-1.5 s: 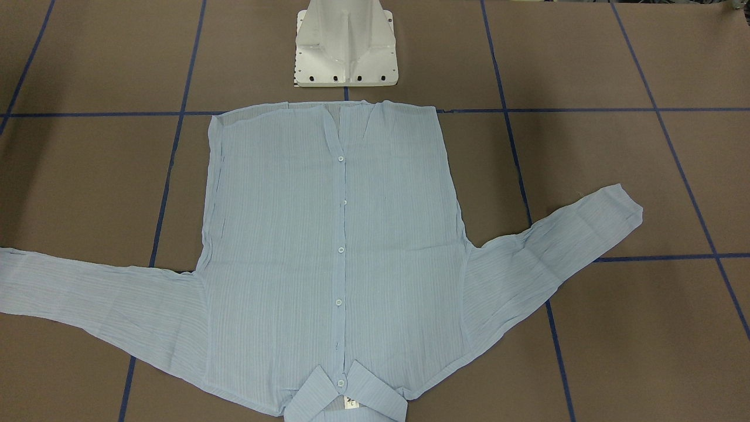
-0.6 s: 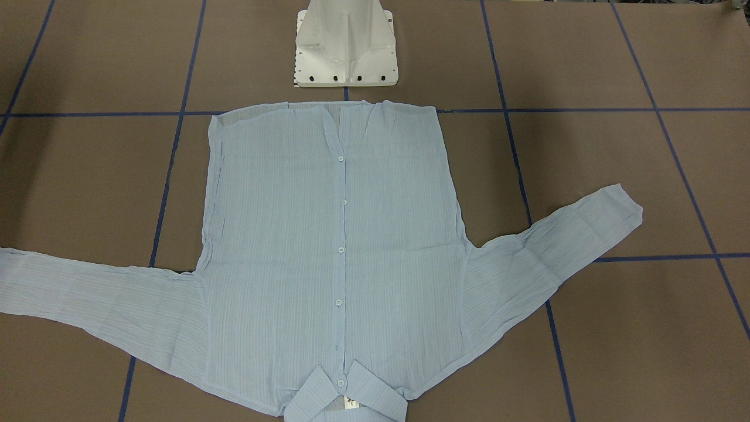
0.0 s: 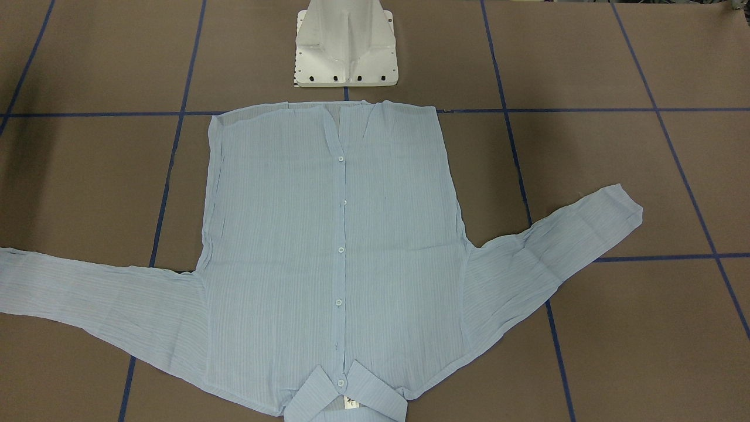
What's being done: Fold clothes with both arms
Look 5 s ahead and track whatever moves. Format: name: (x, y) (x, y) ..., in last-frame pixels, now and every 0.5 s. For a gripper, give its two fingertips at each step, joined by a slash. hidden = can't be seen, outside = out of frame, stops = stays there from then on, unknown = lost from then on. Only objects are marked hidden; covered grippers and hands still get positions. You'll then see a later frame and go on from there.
robot's right gripper: outside outside outside outside outside outside (5, 258)/outside (5, 255)/outside (0, 255)/outside outside outside

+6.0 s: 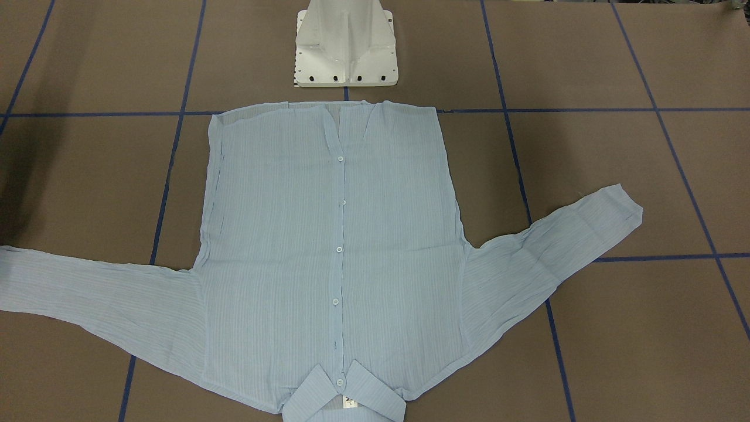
light blue button-up shirt: (323, 268) (324, 268) (324, 268) (334, 267) (346, 265) (356, 264) stops
robot's left gripper: outside outside outside outside outside outside outside outside outside outside/(719, 216) (681, 212)/(649, 215)
robot's right gripper: outside outside outside (68, 259)/(68, 259) (238, 238)/(238, 238) (360, 241)/(360, 241) (394, 264)/(394, 264) (424, 260)/(417, 263) (450, 245)/(410, 260) (419, 234)/(371, 242) (316, 240)/(266, 247)

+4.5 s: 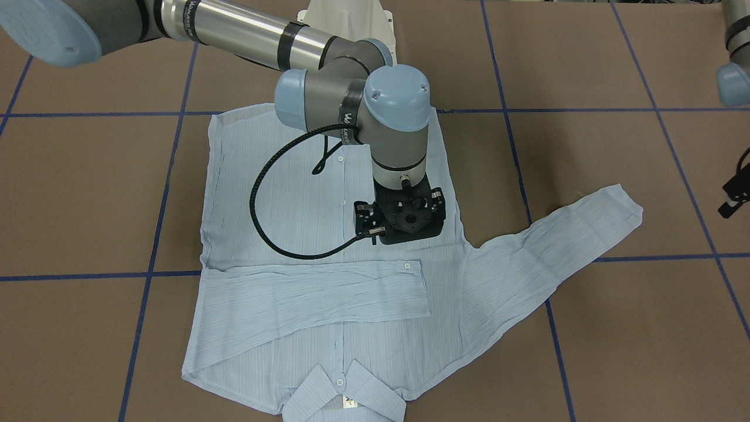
robot's left gripper: outside/(725, 215) (687, 212)/(653, 215) (652, 213)/(624, 216) (649, 213)/(624, 216) (652, 209)/(630, 212) (649, 209)/(630, 212) (647, 210)/(632, 212) (645, 211)/(632, 213) (642, 211)/(630, 213) (640, 211)/(632, 212) (634, 211)/(634, 211)
robot's right gripper: (425, 233)/(378, 242) (326, 240)/(276, 247) (256, 238)/(205, 246) (251, 237)/(200, 246) (251, 238)/(199, 246) (251, 238)/(199, 246) (251, 238)/(199, 246) (251, 238)/(199, 246) (248, 238)/(196, 246) (247, 238)/(194, 245) (243, 239)/(190, 247)

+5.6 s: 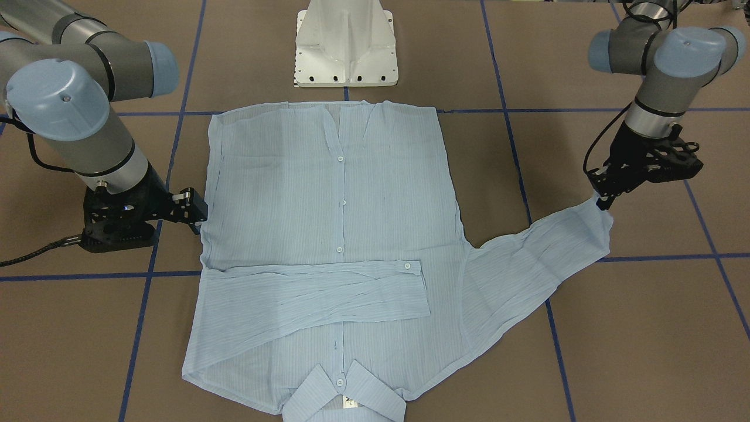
light blue button-up shirt: (355, 264) (347, 264) (340, 265) (337, 264) stops
robot's left gripper: (602, 209)/(602, 209) (514, 213)/(513, 213) (408, 220)/(408, 220) (315, 243)/(315, 243) (280, 255)/(280, 255) (268, 255)/(268, 255) (251, 247)/(244, 249) (269, 240)/(233, 248) (317, 215)/(284, 222) (383, 171)/(351, 174) (417, 141)/(385, 142)
robot's right gripper: (198, 231)/(145, 237) (141, 223)/(87, 232) (96, 208)/(42, 218) (80, 203)/(27, 214) (77, 204)/(25, 215) (75, 207)/(23, 217) (78, 211)/(26, 221) (87, 213)/(36, 225) (123, 204)/(77, 214) (173, 168)/(134, 176) (217, 136)/(180, 142)

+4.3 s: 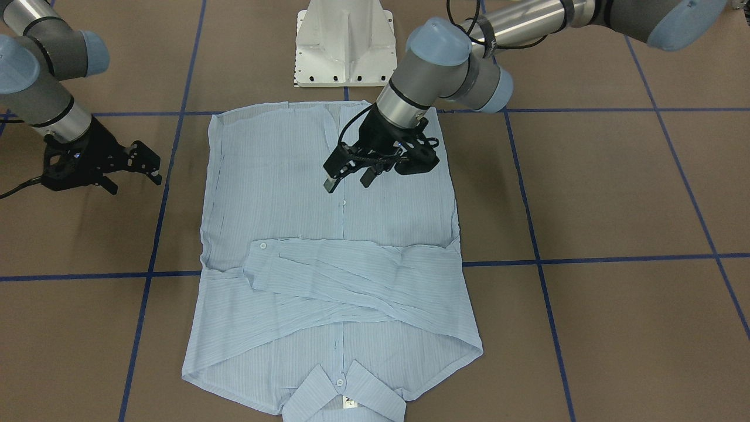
robot's left gripper: (359, 189)/(326, 193) (412, 146)/(380, 147) (418, 140)/(387, 141) (418, 139)/(387, 140) (418, 139)/(387, 140) (416, 140)/(388, 141) (420, 143)/(394, 144) (430, 122)/(404, 126) (440, 101)/(412, 108) (444, 108)/(417, 116) (444, 110)/(418, 118)
robot's right gripper: (158, 184)/(117, 193) (203, 145)/(166, 151) (226, 130)/(191, 135) (231, 125)/(199, 129) (227, 125)/(206, 128) (220, 126)/(214, 127) (220, 123)/(220, 123) stops

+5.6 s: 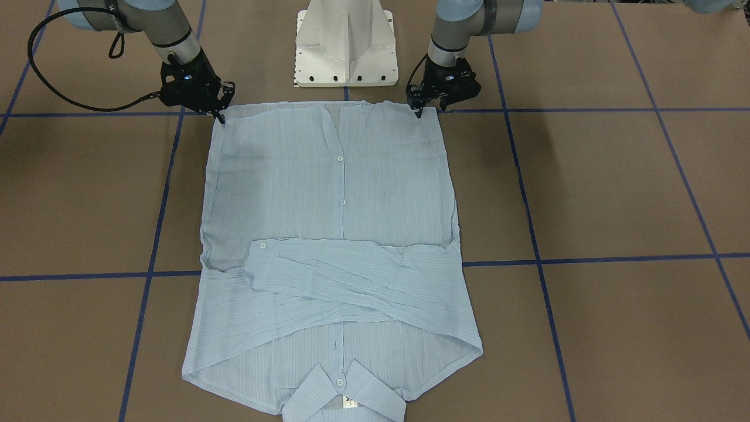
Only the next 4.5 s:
robot's left gripper: (439, 111)/(417, 117) (430, 114)/(425, 116) (427, 115)/(427, 115) (430, 119)/(429, 119) (433, 121)/(433, 121) (434, 120)/(434, 120) (435, 121)/(435, 121) (439, 109)/(439, 109) (437, 107)/(436, 107) (441, 120)/(441, 120)
robot's right gripper: (222, 122)/(222, 122) (220, 124)/(220, 124) (221, 124)/(221, 124) (222, 124)/(222, 124) (213, 126)/(213, 126) (209, 127)/(209, 127) (201, 129)/(201, 129) (198, 129)/(198, 129) (195, 130)/(195, 130) (194, 145)/(194, 145)

